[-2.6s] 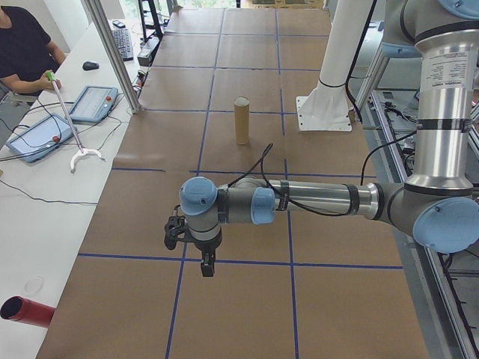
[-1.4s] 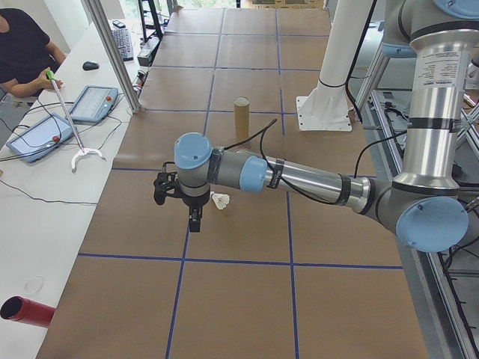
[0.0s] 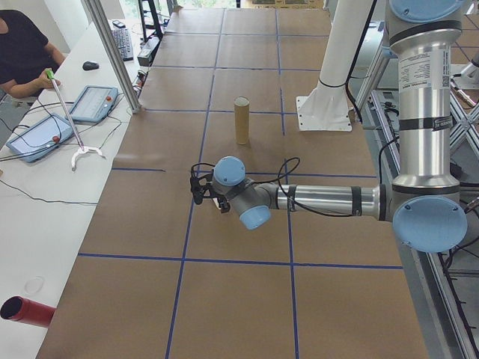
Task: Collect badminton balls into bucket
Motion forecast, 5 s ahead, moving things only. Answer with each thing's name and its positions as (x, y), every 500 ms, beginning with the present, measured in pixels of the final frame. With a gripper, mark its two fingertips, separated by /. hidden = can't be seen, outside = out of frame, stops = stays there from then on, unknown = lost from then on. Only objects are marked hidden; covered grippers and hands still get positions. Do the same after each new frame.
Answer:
black two-finger gripper: (223, 212)/(225, 205) (225, 212)/(228, 204) (227, 211)/(231, 204) (229, 209)/(233, 203) (229, 207)/(232, 201) (228, 204)/(232, 200) (228, 197)/(232, 193) (227, 174)/(231, 170) (227, 153)/(230, 150) (227, 139)/(229, 136) (221, 122)/(224, 119)

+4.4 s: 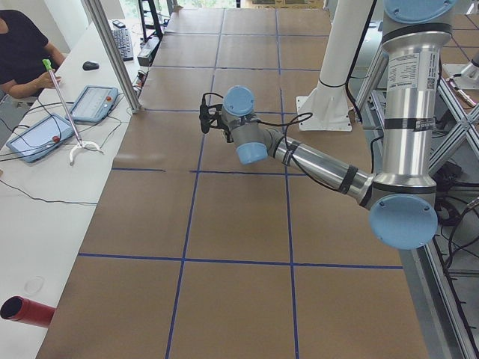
white badminton shuttlecock: hidden hidden hidden (213, 91) (221, 89) (229, 86) (234, 86) (237, 89) (238, 94) (240, 99) (241, 100)
black two-finger gripper: (228, 142)/(231, 139) (223, 126)/(225, 123) (217, 109)/(219, 106) (211, 92)/(213, 89) (219, 88)/(222, 86) (228, 85)/(231, 82) (233, 84)/(236, 82) (235, 87)/(239, 84) (236, 89)/(241, 85) (237, 92)/(244, 86) (229, 90)/(237, 83)

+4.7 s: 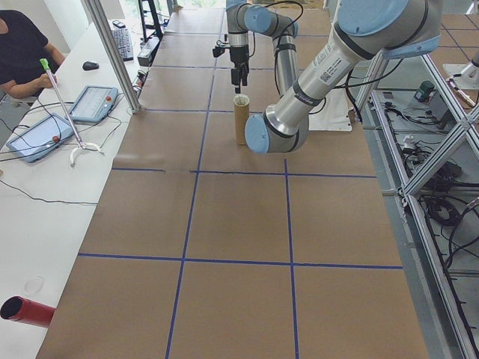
black two-finger gripper: (237, 93)/(245, 86) (224, 89)/(233, 81) (208, 104)/(220, 94) (185, 155)/(201, 139) (177, 199)/(193, 182) (188, 232)/(200, 221) (199, 266)/(207, 260) (202, 276)/(210, 273) stops

